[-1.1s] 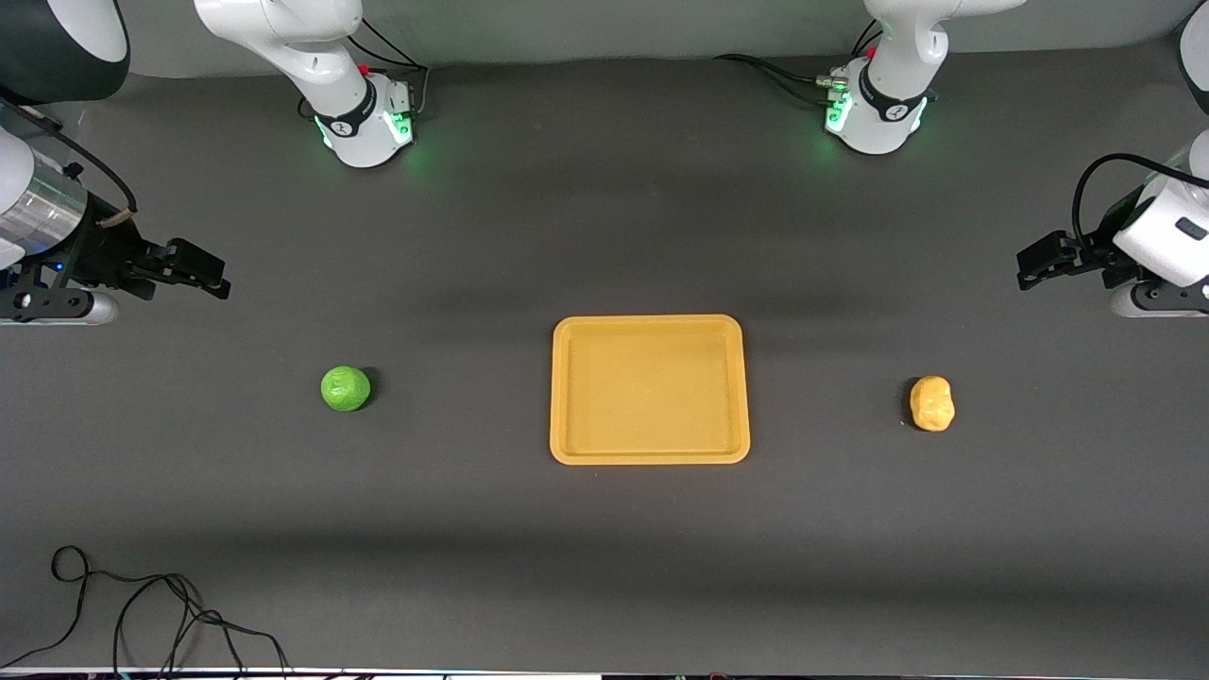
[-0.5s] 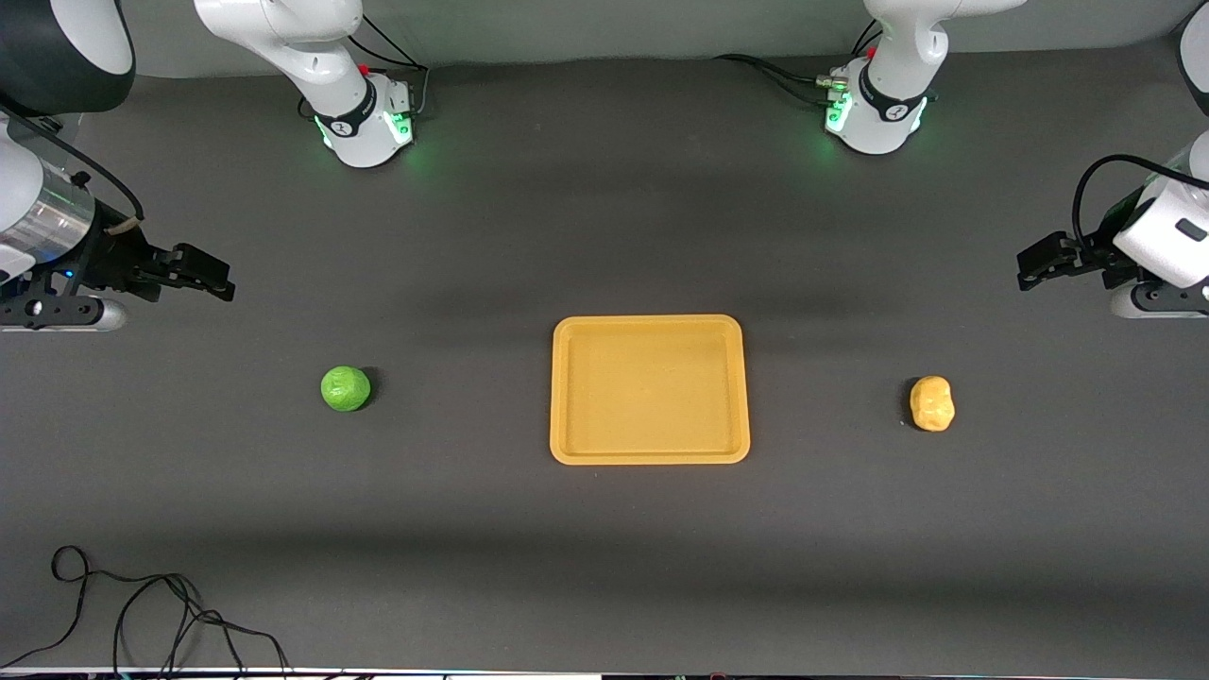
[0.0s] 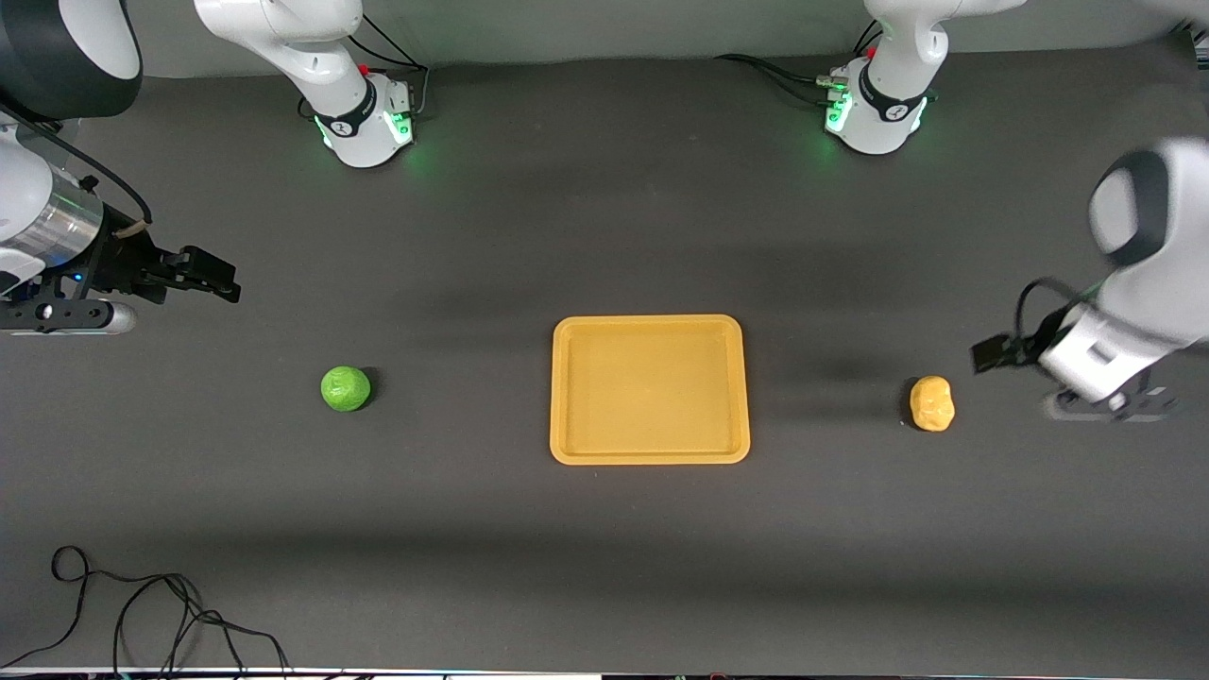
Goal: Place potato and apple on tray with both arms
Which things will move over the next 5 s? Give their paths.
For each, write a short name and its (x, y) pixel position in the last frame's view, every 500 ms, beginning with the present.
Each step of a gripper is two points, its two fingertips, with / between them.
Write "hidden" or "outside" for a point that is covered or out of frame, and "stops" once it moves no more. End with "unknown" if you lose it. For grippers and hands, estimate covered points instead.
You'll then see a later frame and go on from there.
green apple: (344, 387) (344, 387) (344, 387) (344, 387) (343, 387) (334, 387) (324, 386) (369, 388) (448, 392) (527, 396) (599, 392)
yellow potato: (931, 402) (931, 402) (931, 401) (926, 377) (872, 354) (773, 336) hidden hidden hidden hidden (710, 378)
robot's left gripper: (978, 368)/(1044, 368) (916, 403)/(970, 404) (903, 404)/(953, 406) (912, 400)/(947, 402) (857, 343)/(898, 341) (737, 347)/(774, 341) (698, 367)/(731, 360) (689, 372)/(721, 365) (693, 377)/(725, 370) (688, 380)/(737, 370) (763, 385)/(820, 377)
robot's right gripper: (167, 297)/(235, 296) (195, 335)/(261, 334) (266, 383)/(320, 382) (298, 390)/(347, 390) (305, 389)/(352, 390) (319, 393)/(354, 394) (283, 389)/(323, 388) (363, 393)/(404, 395) (520, 395)/(559, 405) (550, 406)/(586, 418) (577, 387)/(613, 399)

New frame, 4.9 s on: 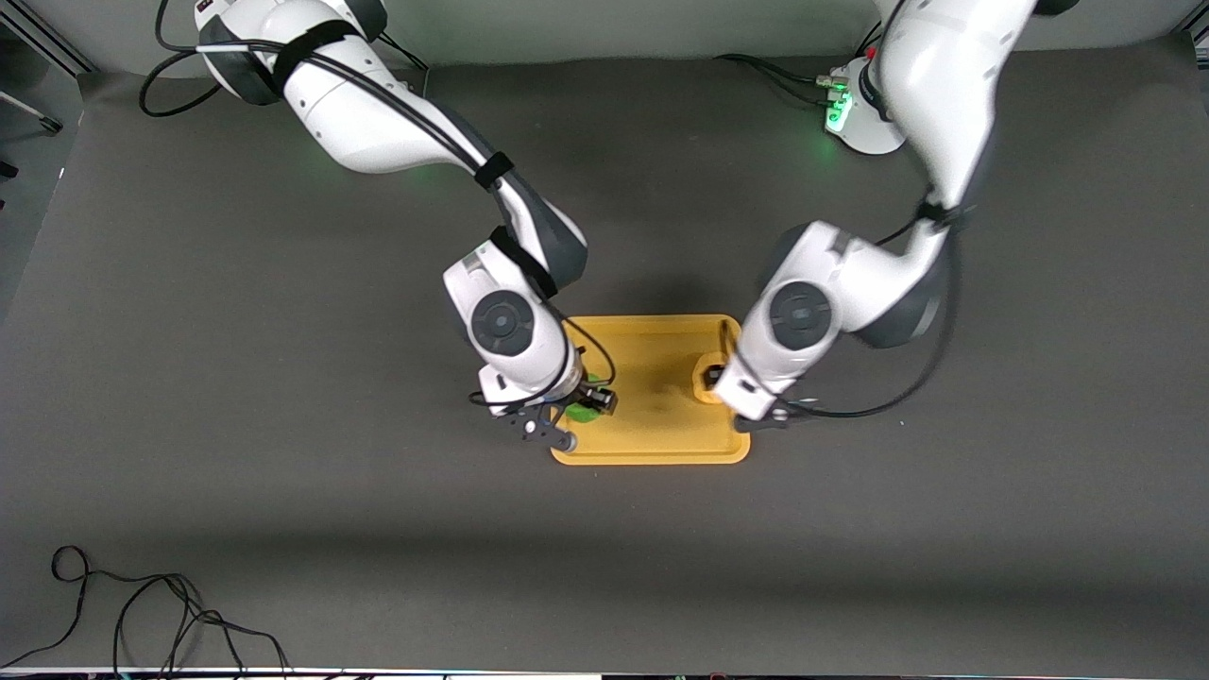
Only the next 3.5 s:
green apple: (584, 399) (617, 387) stops
robot's left gripper: (721, 384)/(774, 374) (897, 369)/(965, 367) (1003, 320)/(1079, 323) (1035, 308)/(1115, 311) (1045, 296)/(1128, 299) (1042, 294)/(1124, 297) stops
robot's right gripper: (564, 395)/(600, 408) (606, 378)/(641, 389) (600, 386)/(635, 395) (588, 384)/(636, 398) (429, 385)/(488, 396) (276, 358)/(338, 374) (211, 314)/(277, 322) (164, 300)/(234, 305)

